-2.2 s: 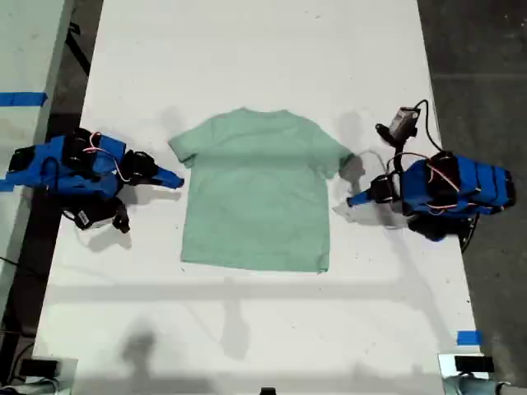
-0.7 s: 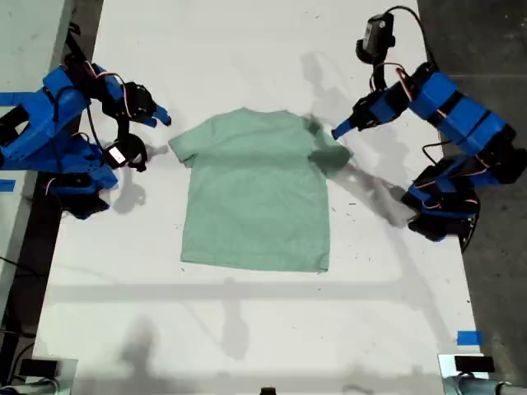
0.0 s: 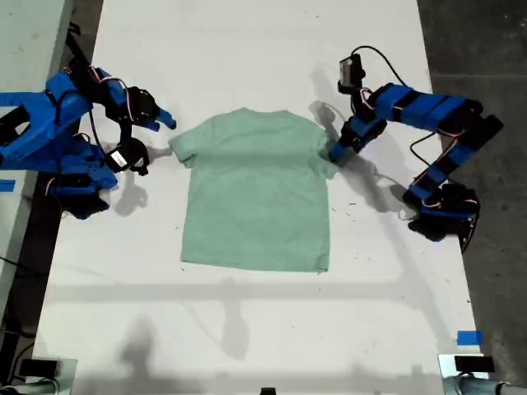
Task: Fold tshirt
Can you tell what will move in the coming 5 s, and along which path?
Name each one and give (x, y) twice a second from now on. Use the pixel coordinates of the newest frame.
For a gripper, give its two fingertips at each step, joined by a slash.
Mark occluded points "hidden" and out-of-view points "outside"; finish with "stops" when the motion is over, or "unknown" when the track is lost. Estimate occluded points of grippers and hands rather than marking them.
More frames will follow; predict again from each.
mint green t-shirt: (257, 188) (269, 184) (268, 184) (264, 188) (262, 189) (262, 189) (261, 189) (255, 187) (246, 183) stops
robot's left gripper: (159, 128)/(167, 126) (161, 130)/(170, 128) (163, 132)/(171, 130) (164, 134)/(173, 132) (165, 136)/(177, 133) (174, 130)/(189, 128) (185, 141)/(204, 141) (181, 135)/(182, 135) (202, 121)/(203, 121) (240, 144)/(256, 145) (198, 143)/(218, 143)
robot's right gripper: (358, 148)/(340, 154) (357, 147)/(356, 147) (336, 120)/(335, 120) (283, 153)/(282, 153) (294, 150)/(278, 157) (311, 140)/(296, 145) (313, 139)/(298, 145) (328, 144)/(314, 150) (333, 145)/(320, 150) (342, 150)/(328, 154) (341, 165)/(326, 172)

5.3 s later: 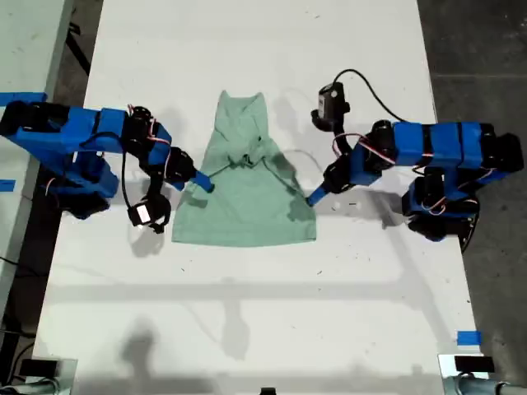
mint green t-shirt: (242, 182) (243, 181) (244, 181) (255, 183) (255, 182) (251, 181) (251, 181) (251, 181) (249, 181) (242, 179) (236, 178)
robot's left gripper: (183, 188)/(202, 189) (185, 199)/(204, 200) (184, 198)/(203, 200) (184, 197)/(203, 199) (184, 197)/(203, 199) (185, 197)/(203, 199) (182, 201)/(200, 202) (193, 210)/(210, 212) (199, 213)/(199, 213) (177, 192)/(178, 192) (218, 211)/(233, 214)
robot's right gripper: (332, 188)/(316, 198) (321, 204)/(309, 210) (315, 206)/(312, 207) (333, 197)/(332, 197) (292, 200)/(291, 200) (265, 220)/(249, 228) (275, 202)/(259, 209) (284, 199)/(270, 206) (286, 200)/(273, 206) stops

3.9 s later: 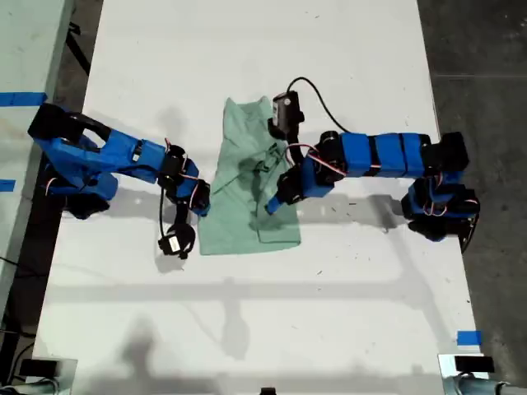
mint green t-shirt: (249, 181) (243, 179) (236, 178) (233, 177) (233, 177) (233, 177) (237, 182) (244, 193) (248, 197) (246, 168) (245, 164)
robot's left gripper: (201, 214)/(202, 214) (174, 191)/(174, 191) (220, 210)/(232, 213) (199, 199)/(221, 204) (168, 209)/(186, 213) (175, 216)/(194, 221) (186, 230)/(194, 234) (214, 249)/(214, 250) (234, 253)/(234, 254) (223, 176)/(224, 176) (210, 136)/(233, 133)
robot's right gripper: (286, 200)/(273, 206) (287, 201)/(275, 206) (287, 201)/(276, 207) (289, 205)/(277, 211) (285, 218)/(268, 227) (259, 229)/(244, 236) (250, 247)/(240, 252) (278, 247)/(277, 247) (290, 237)/(289, 238) (272, 163)/(271, 163) (279, 121)/(262, 124)

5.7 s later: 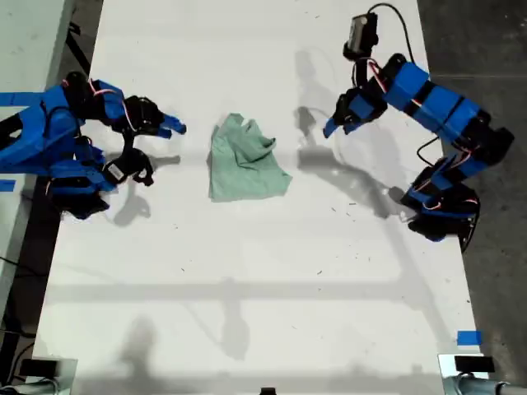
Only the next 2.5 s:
robot's left gripper: (171, 133)/(179, 129) (175, 185)/(175, 185) (176, 189)/(178, 187) stops
robot's right gripper: (346, 128)/(333, 129) (364, 183)/(364, 183) (284, 176)/(284, 176) (259, 164)/(259, 164) (293, 77)/(293, 77) (358, 169)/(358, 169)

